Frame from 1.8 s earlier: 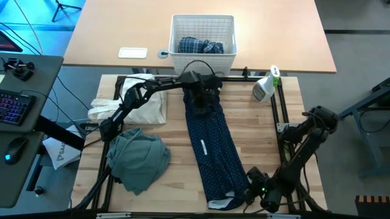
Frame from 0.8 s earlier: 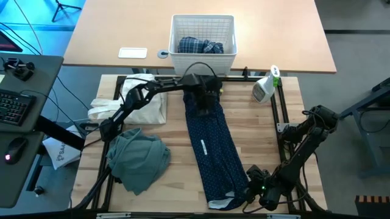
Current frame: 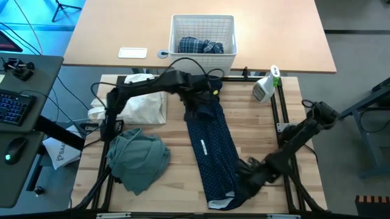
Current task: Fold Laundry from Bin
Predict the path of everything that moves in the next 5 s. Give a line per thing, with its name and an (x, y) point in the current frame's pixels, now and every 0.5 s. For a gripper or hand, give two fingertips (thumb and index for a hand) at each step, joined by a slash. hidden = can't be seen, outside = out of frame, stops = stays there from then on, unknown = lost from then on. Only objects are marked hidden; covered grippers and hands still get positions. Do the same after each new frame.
navy polka-dot pants: (214, 146) (215, 153) (216, 158) (216, 158) (216, 158) (216, 158) (216, 158) (217, 153) (218, 148) stops
robot's left gripper: (197, 110)/(197, 110) (179, 113)/(179, 113) (167, 120)/(167, 120) (205, 121)/(205, 121) (200, 114)/(200, 114) (191, 108)/(191, 108) (174, 112)/(174, 112) (167, 115)/(167, 115) (164, 111)/(164, 111) (174, 109)/(174, 109) (184, 134)/(184, 134)
robot's right gripper: (238, 183)/(240, 179) (217, 146)/(218, 144) (220, 163)/(220, 163) (231, 168)/(231, 166) (228, 166)/(228, 164) (225, 149)/(226, 148) (207, 107)/(207, 107) (215, 91)/(215, 91) (217, 85)/(217, 85) (231, 150)/(230, 149) (240, 207)/(231, 194)

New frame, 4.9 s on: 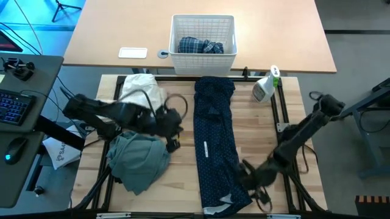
navy polka-dot pants: (218, 148) (218, 148) (215, 151) (213, 154) (211, 151) (212, 139) (213, 129) (213, 126) stops
robot's left gripper: (183, 129)/(183, 129) (185, 142)/(185, 142) (181, 146)/(181, 146) (163, 133)/(163, 133) (161, 131)/(161, 131) (164, 118)/(164, 118) (167, 102)/(167, 102) (172, 101)/(172, 101) (173, 103)/(173, 103) (171, 97)/(171, 97) (172, 99)/(172, 99)
robot's right gripper: (241, 200)/(233, 188) (228, 215)/(221, 203) (225, 202)/(225, 202) (209, 210)/(209, 210) (202, 184)/(202, 183) (210, 117)/(210, 117) (212, 102)/(212, 102) (212, 92)/(212, 92) (215, 90)/(217, 85) (216, 108)/(217, 106) (216, 83)/(216, 83)

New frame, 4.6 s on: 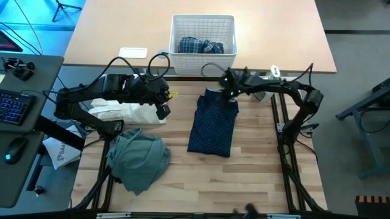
navy polka-dot pants: (213, 125) (213, 124) (213, 124) (214, 122) (221, 117) (221, 117) (221, 117) (221, 119) (220, 124) (211, 135) (203, 144)
robot's left gripper: (171, 97)/(171, 97) (172, 99)/(172, 99) (172, 103)/(172, 103) (172, 103)/(172, 103) (175, 105)/(175, 105) (185, 115)/(185, 116) (210, 142)/(206, 149) (208, 146)/(205, 153) (193, 148)/(193, 148) (179, 140)/(179, 140) (185, 126)/(185, 126)
robot's right gripper: (221, 97)/(221, 96) (215, 89)/(215, 89) (213, 84)/(213, 84) (221, 101)/(221, 101) (242, 100)/(242, 100) (234, 136)/(234, 136) (236, 150)/(235, 142) (236, 154)/(235, 148) (229, 159)/(229, 159) (219, 154)/(219, 154) (224, 139)/(224, 139)

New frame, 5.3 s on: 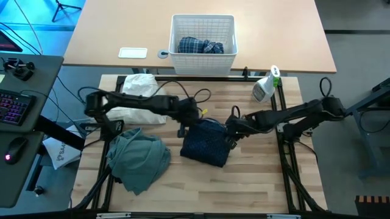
navy polka-dot pants: (205, 142) (207, 139) (208, 137) (208, 136) (208, 136) (208, 131) stops
robot's left gripper: (193, 124)/(193, 124) (188, 120)/(189, 121) (200, 124)/(201, 126) (196, 125)/(196, 125) (198, 144)/(198, 144) (190, 145)/(190, 145) (198, 134)/(198, 134) (196, 142)/(196, 142) (187, 126)/(187, 126) (207, 126)/(207, 126) (212, 127)/(212, 127)
robot's right gripper: (229, 134)/(229, 134) (229, 128)/(230, 127) (218, 134)/(218, 130) (220, 130)/(221, 130) (216, 140)/(216, 140) (216, 138)/(216, 138) (215, 109)/(216, 107) (214, 121)/(216, 117) (223, 132)/(226, 130) (233, 127)/(237, 127) (224, 128)/(230, 128)

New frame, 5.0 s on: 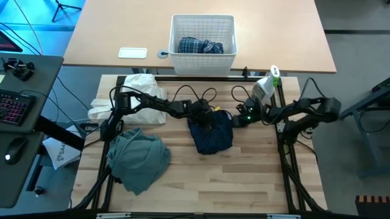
navy polka-dot pants: (211, 132) (207, 133) (209, 131) (210, 129) (213, 122) (202, 81) (194, 36) (208, 23) (201, 33) (201, 41) (202, 44)
human hand: outside outside outside outside outside outside (212, 204)/(222, 190) (226, 191)/(233, 177) (213, 180)/(219, 168) (212, 171)/(219, 162) (219, 176)/(229, 165)
robot's left gripper: (212, 127)/(212, 127) (209, 119)/(209, 119) (193, 140)/(193, 140) (202, 134)/(202, 134) (190, 119)/(190, 119) (159, 87)/(159, 87) (145, 68)/(145, 68) (138, 61)/(138, 61) (143, 46)/(143, 46) stops
robot's right gripper: (224, 128)/(230, 128) (217, 129)/(220, 128) (216, 133)/(218, 133) (213, 130)/(217, 130) (213, 120)/(214, 120) (203, 77)/(203, 77) (195, 14)/(195, 13) (210, 5)/(210, 5) (198, 24)/(199, 24) (199, 39)/(200, 39) (204, 46)/(208, 46)

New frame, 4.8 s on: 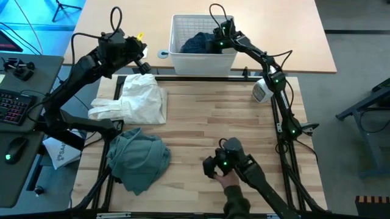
teal garment: (138, 159) (138, 159) (138, 159) (138, 159) (138, 159) (138, 159) (138, 159) (138, 159) (138, 159) (148, 158) (158, 158)
human hand: (214, 175)/(223, 164) (227, 176)/(239, 166) (221, 175)/(231, 165) (216, 174)/(224, 164) (219, 174)/(227, 165) (219, 173)/(227, 165) (220, 192)/(229, 184) outside outside outside outside
robot's left gripper: (146, 45)/(146, 45) (146, 46)/(146, 46) (146, 46)/(146, 46) (148, 47)/(148, 47) (148, 47)/(148, 47) (149, 50)/(149, 50) (145, 59)/(145, 59) (146, 75)/(146, 75) (139, 124)/(139, 124) (155, 150)/(155, 150) (190, 137)/(190, 137)
robot's right gripper: (203, 48)/(205, 48) (212, 42)/(217, 43) (207, 32)/(209, 32) (208, 47)/(208, 47) (213, 34)/(213, 34) (213, 48)/(213, 48) (209, 23)/(209, 23) (199, 71)/(199, 71) (216, 102)/(216, 102) (218, 123)/(218, 123) (221, 127)/(221, 127)

